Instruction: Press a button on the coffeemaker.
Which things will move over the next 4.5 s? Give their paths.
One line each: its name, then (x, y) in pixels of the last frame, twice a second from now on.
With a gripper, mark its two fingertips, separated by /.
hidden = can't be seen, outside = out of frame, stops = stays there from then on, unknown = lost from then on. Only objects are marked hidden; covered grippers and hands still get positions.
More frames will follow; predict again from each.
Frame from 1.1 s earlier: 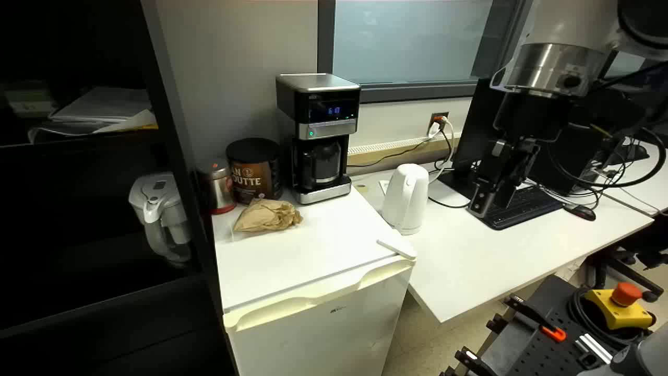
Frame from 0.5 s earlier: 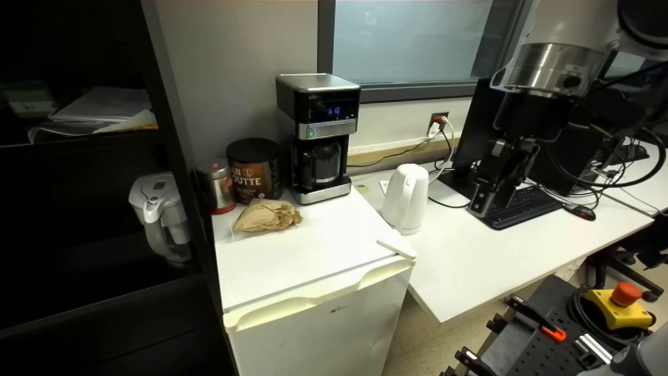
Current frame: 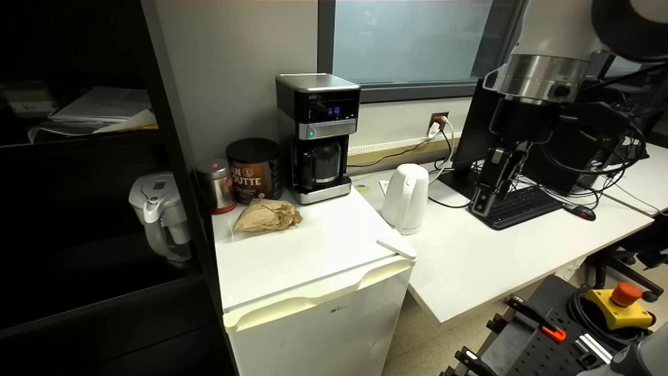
gripper: (496, 197)/(478, 212) (467, 175)/(459, 195) (429, 159)/(429, 169) (400, 139)/(400, 140) (374, 130)/(374, 131) (355, 128)/(355, 129) (343, 125)/(343, 126) (342, 125)/(342, 125) (339, 135)/(339, 136) (344, 138)/(344, 138)

